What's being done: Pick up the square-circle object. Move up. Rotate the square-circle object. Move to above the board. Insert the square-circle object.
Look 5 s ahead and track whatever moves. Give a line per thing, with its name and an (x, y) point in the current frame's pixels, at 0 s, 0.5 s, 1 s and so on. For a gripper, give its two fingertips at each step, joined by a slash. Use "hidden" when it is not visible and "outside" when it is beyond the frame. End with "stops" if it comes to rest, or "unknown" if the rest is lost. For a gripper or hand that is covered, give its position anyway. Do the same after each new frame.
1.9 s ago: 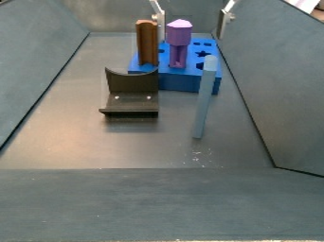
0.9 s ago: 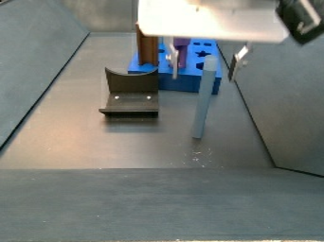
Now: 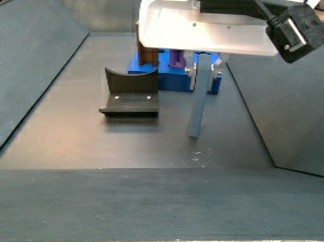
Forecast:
light blue square-circle peg: (200, 94) (202, 89) (204, 84) (206, 56) (209, 28) (211, 22) (209, 41) (204, 65) (205, 70) stops
gripper: (190, 86)/(211, 88) (191, 87)/(212, 89) (193, 75)/(215, 77) (196, 48)/(218, 49) outside (203, 1)/(224, 2) (200, 31)/(219, 31) (196, 58)/(214, 57) (186, 46)/(226, 46) (189, 21)/(233, 23) (190, 21)/(233, 28)

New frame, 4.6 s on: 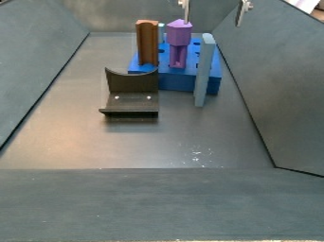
light blue square-circle peg: (205, 70) (205, 70) (205, 70) (205, 70) (205, 70) (204, 70) (204, 68) (205, 59) (210, 35) (215, 8) (212, 1)
gripper: (189, 22)/(233, 25) (190, 21)/(233, 28) (194, 20)/(230, 31) (200, 19)/(224, 32) (205, 18)/(218, 33) (206, 32)/(214, 48) (203, 55)/(208, 66) (205, 43)/(210, 50) (210, 13)/(217, 17) outside outside

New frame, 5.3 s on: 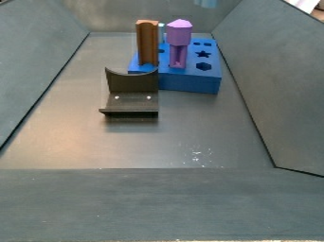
light blue square-circle peg: (210, 0) hidden hidden hidden hidden hidden hidden (204, 5) (207, 12) (208, 17) (209, 26)
gripper: outside outside outside outside outside outside outside outside (202, 1)/(215, 2) (202, 5)/(215, 6) (203, 19)/(216, 21)

